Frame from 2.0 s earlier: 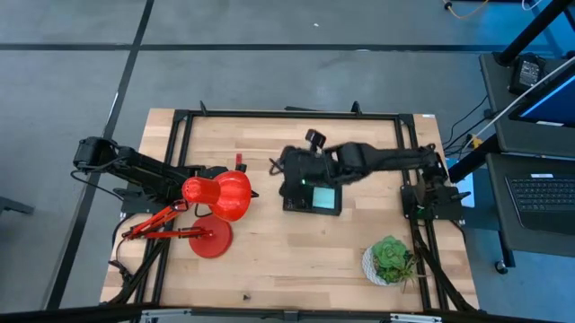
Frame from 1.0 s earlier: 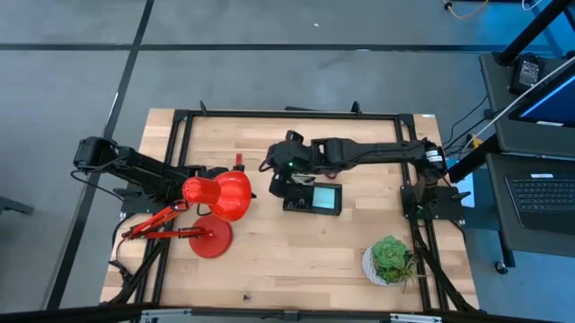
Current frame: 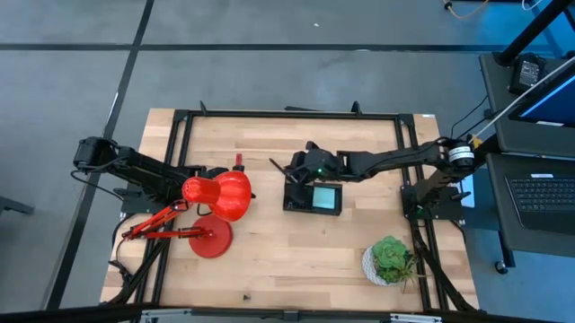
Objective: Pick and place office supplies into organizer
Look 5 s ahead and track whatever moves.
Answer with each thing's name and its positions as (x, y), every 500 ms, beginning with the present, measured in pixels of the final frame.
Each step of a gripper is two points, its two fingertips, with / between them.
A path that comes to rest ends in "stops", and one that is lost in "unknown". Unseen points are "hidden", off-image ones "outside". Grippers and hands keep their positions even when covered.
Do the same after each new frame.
robot's left gripper: (257, 197)/(257, 198) (257, 196)/(257, 197) (257, 196)/(257, 196) (257, 196)/(257, 196) (257, 196)/(257, 196) (257, 196)/(257, 196) (257, 195)/(257, 195) (265, 185)/(264, 193) (271, 171)/(272, 180) (288, 170)/(286, 178) (293, 172)/(291, 180)
robot's right gripper: (284, 170)/(285, 169) (288, 173)/(289, 172) (288, 174)/(289, 171) (287, 174)/(289, 171) (287, 176)/(290, 168) (314, 172)/(317, 163) (320, 165)/(323, 156) (322, 152)/(325, 143) (321, 156)/(324, 148) stops

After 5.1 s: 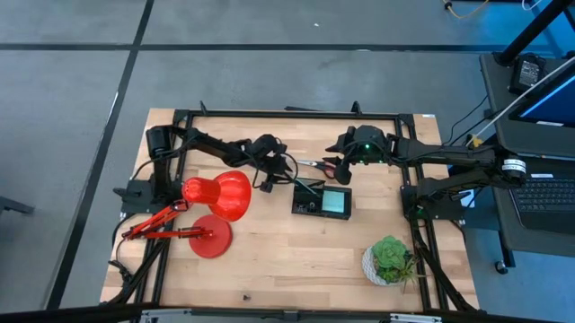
black pen: (282, 170) (282, 170) (282, 170) (282, 170) (283, 172) (284, 174) (284, 176) (295, 179) (312, 181) (326, 183) (327, 184)
robot's left gripper: (293, 172)/(291, 180) (292, 174)/(289, 181) (293, 172)/(290, 179) (294, 176)/(290, 183) (291, 178)/(288, 183) (290, 180)/(288, 183) (290, 181)/(289, 183) (286, 168)/(285, 169) (301, 153)/(300, 154) (310, 162)/(310, 162) (306, 159)/(305, 160)
robot's right gripper: (323, 159)/(326, 151) (323, 159)/(326, 151) (323, 159)/(326, 150) (323, 159)/(326, 150) (323, 159)/(326, 151) (324, 160)/(326, 151) (324, 160)/(326, 151) (324, 160)/(326, 151) (324, 160)/(326, 151) (327, 163)/(329, 155) (344, 174)/(347, 166)

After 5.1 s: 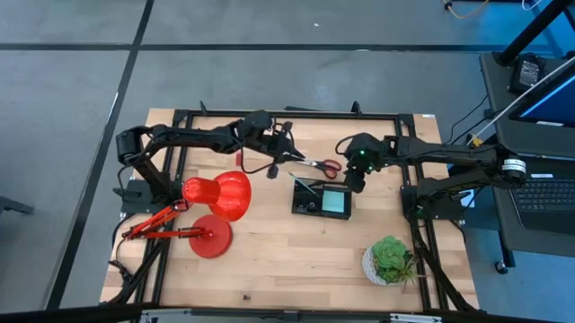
black pen: (327, 184) (327, 184) (327, 184) (327, 184) (327, 184) (327, 183) (327, 180) (328, 176) (324, 169) (320, 168) (319, 175)
robot's left gripper: (305, 158)/(304, 160) (296, 164)/(295, 166) (288, 167)/(287, 169) (287, 168)/(286, 170) (286, 168)/(286, 171) (286, 169)/(285, 171) (276, 170)/(275, 173) (275, 171)/(274, 173) stops
robot's right gripper: (344, 174)/(347, 167) (349, 177)/(352, 170) (350, 181)/(351, 173) (348, 189)/(348, 181) (347, 189)/(347, 183) (347, 187)/(347, 185) (348, 182)/(348, 180) (347, 170)/(347, 168) (343, 160)/(343, 158) (336, 159)/(334, 158) (329, 169)/(327, 169)

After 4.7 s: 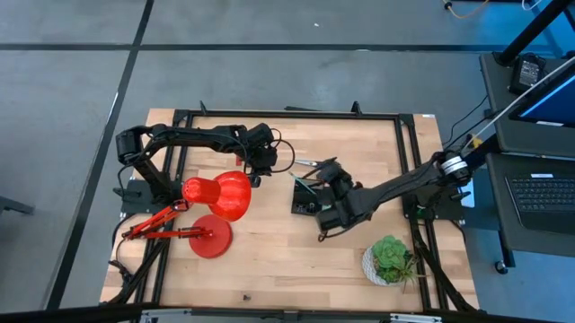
black pen: (319, 169) (319, 179) (316, 183) stops
robot's right gripper: (332, 161)/(330, 160) (328, 173)/(326, 172) (327, 177)/(325, 177) (327, 178)/(325, 177) (328, 179)/(324, 177) (333, 178)/(330, 175) (349, 177)/(350, 170) (345, 170)/(347, 160) (336, 165)/(340, 151) (331, 167)/(335, 154) (331, 174)/(333, 161)

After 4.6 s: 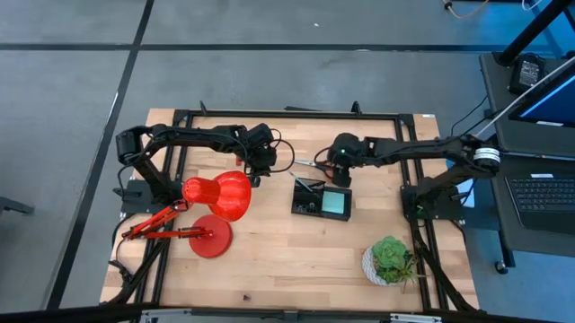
red-handled scissors: (319, 166) (319, 166) (319, 166) (322, 165) (324, 164) (330, 164) (333, 161) (332, 155) (330, 159) (327, 171) (323, 177)
robot's right gripper: (331, 168)/(334, 155) (331, 174)/(333, 162) (331, 173)/(334, 164) (333, 173)/(334, 168) (333, 172)/(334, 169) (342, 167)/(342, 163) (342, 167)/(342, 163) (345, 150)/(345, 146) (349, 157)/(347, 153) (344, 167)/(341, 164) (339, 171)/(335, 168)

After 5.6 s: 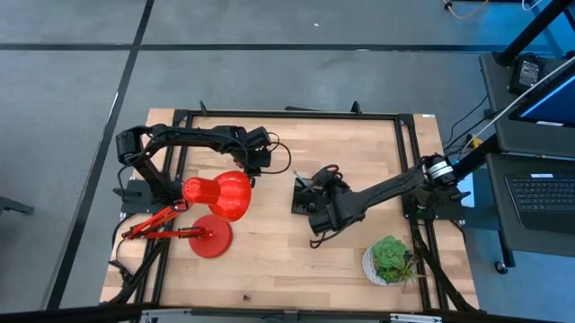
robot's left gripper: (261, 173)/(260, 176) (261, 173)/(260, 176) (261, 173)/(260, 176) (260, 173)/(260, 176) (249, 163)/(249, 166) (237, 157)/(240, 161) (235, 152)/(242, 156) (236, 160)/(244, 162) (238, 161)/(244, 163) (240, 160)/(243, 162) (246, 162)/(248, 165)
robot's right gripper: (333, 175)/(330, 172) (332, 177)/(328, 173) (334, 179)/(326, 172) (341, 185)/(336, 173) (340, 170)/(341, 156) (338, 155)/(341, 141) (340, 146)/(345, 133) stops

